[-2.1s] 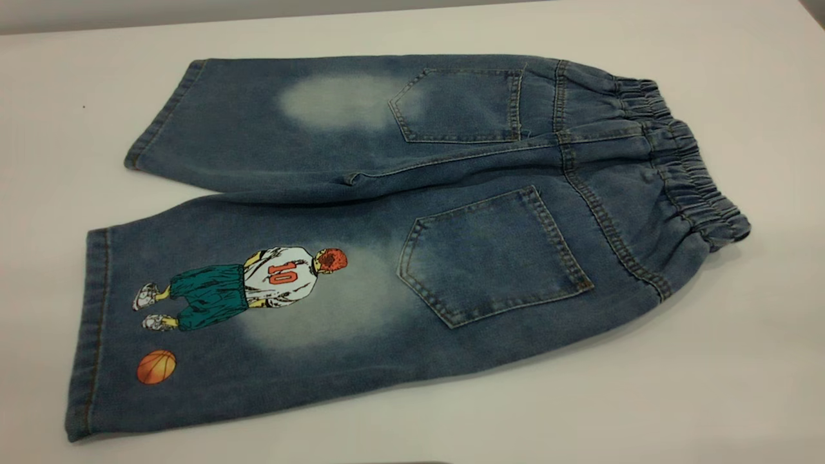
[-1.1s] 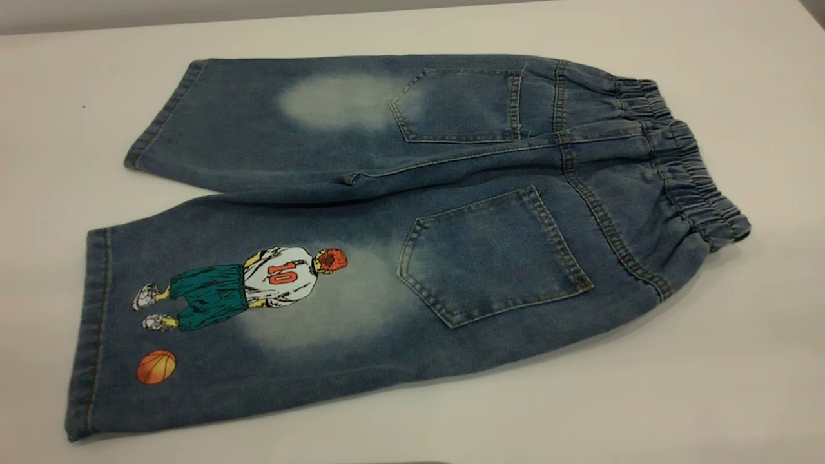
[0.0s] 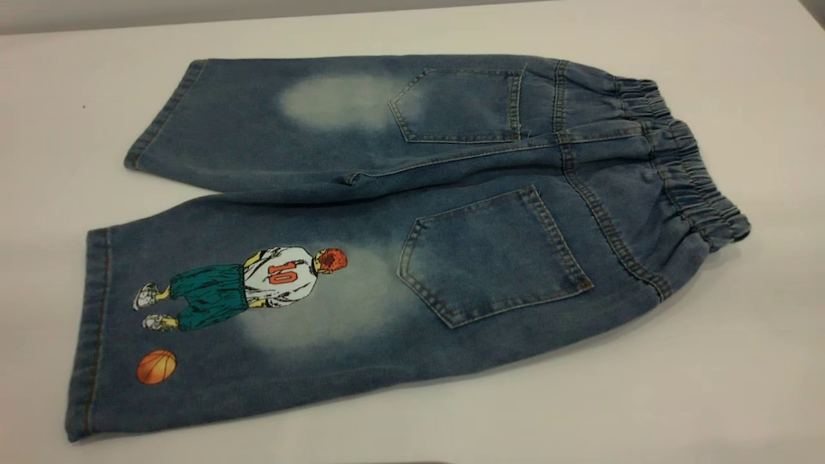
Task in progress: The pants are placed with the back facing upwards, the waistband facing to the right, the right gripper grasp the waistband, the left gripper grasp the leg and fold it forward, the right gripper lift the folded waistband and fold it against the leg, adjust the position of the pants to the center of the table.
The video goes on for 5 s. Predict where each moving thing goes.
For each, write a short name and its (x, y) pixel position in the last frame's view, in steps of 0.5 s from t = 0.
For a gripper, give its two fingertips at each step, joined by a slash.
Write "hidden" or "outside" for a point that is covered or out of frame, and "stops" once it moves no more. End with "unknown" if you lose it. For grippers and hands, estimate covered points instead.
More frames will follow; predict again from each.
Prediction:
robot's left gripper: outside outside outside outside outside outside outside outside outside/(33, 421) (52, 439)/(114, 432) (108, 412)/(114, 411)
robot's right gripper: outside outside (815, 53)/outside (722, 181)/(791, 208) (693, 210)/(755, 236) (674, 228)/(727, 253) (696, 232)/(699, 233) (693, 231)/(696, 232) (688, 229)/(692, 231) (688, 229)/(691, 231) (674, 215)/(677, 217)

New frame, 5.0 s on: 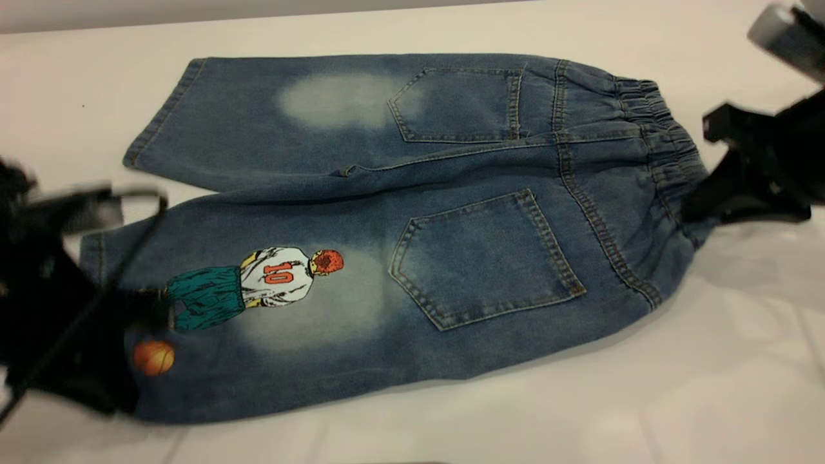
blue denim pants: (391, 229) (412, 164) (425, 128) (438, 98) (445, 73) (462, 74) (458, 79) stops
robot's left gripper: (104, 424)/(110, 423) (138, 160)/(143, 159) (177, 34)/(182, 34) (203, 26)/(208, 26) outside (215, 32)/(219, 32) (226, 9)/(234, 11) outside (210, 63)/(253, 75) (259, 56)/(303, 65) (261, 56)/(305, 65)
robot's right gripper: (676, 222)/(679, 223) (685, 78)/(688, 79) (665, 31)/(668, 33) (745, 53)/(748, 55) (752, 32)/(754, 34) outside (711, 13)/(720, 21) outside/(731, 25) (697, 53)/(734, 86) (683, 29)/(714, 63) (630, 4)/(654, 45)

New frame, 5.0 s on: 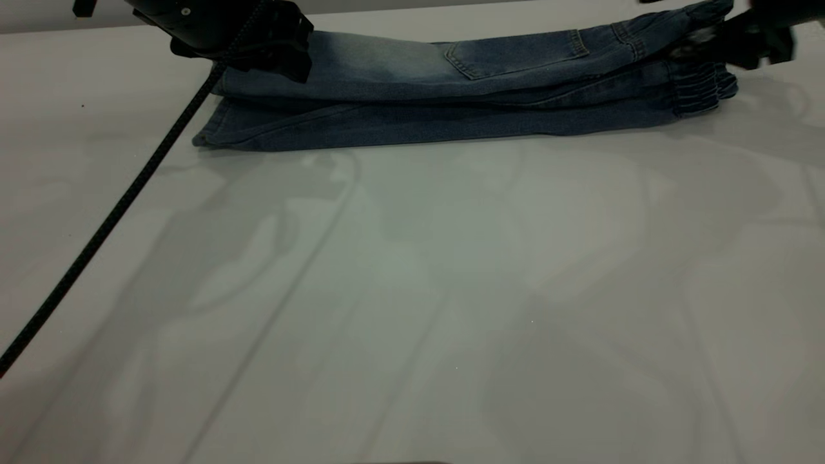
blue denim pants: (462, 85) (469, 75) (469, 75) (463, 75) (442, 77) (421, 80) (413, 72) (402, 70) (390, 70) (377, 71) (382, 76)
robot's left gripper: (261, 57)/(305, 66) (261, 56)/(305, 65) (261, 51)/(305, 60) (265, 68)/(308, 78) (268, 64)/(311, 74) (275, 78)/(318, 85) (309, 120)/(349, 126) (389, 117)/(429, 127) (320, 8)/(360, 18) (215, 60)/(253, 70) (312, 122)/(346, 136)
robot's right gripper: (638, 2)/(663, 43) outside (654, 15)/(691, 41) (673, 68)/(713, 86) (642, 76)/(668, 99) (637, 102)/(639, 104) (629, 43)/(631, 45) outside outside outside outside

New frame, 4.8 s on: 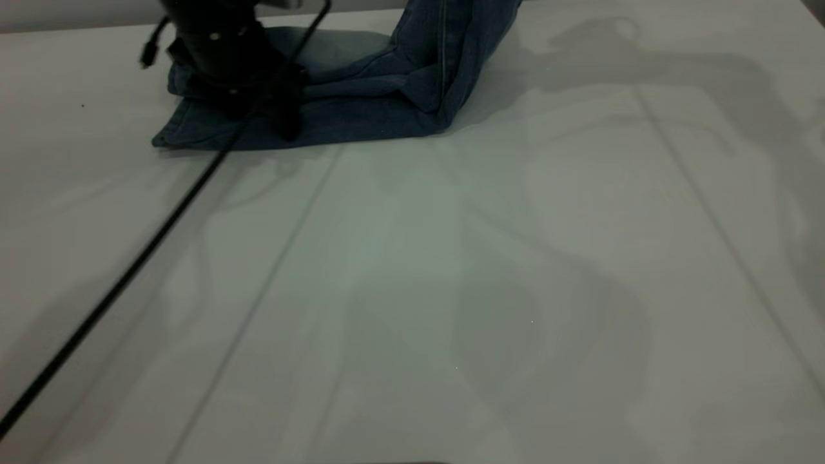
blue denim pants: (367, 72) (397, 80) (394, 83) (377, 88) (327, 111) (297, 129) (295, 134) (295, 135) (316, 144) (396, 171) (416, 165)
robot's left gripper: (256, 119)/(291, 130) (363, 126)/(398, 142) (271, 2)/(310, 21) outside outside outside outside (298, 63)/(325, 83) (308, 170)/(326, 194) (415, 202)/(434, 233) (451, 120)/(484, 147)
robot's right gripper: outside outside outside outside outside (182, 20)/(229, 31) outside outside outside outside outside

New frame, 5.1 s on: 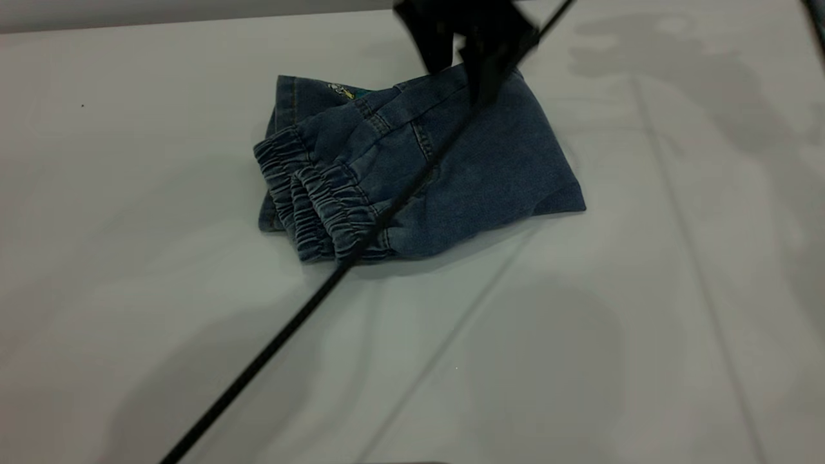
robot's left gripper: (460, 71)/(497, 97) outside outside outside outside outside outside outside outside outside outside

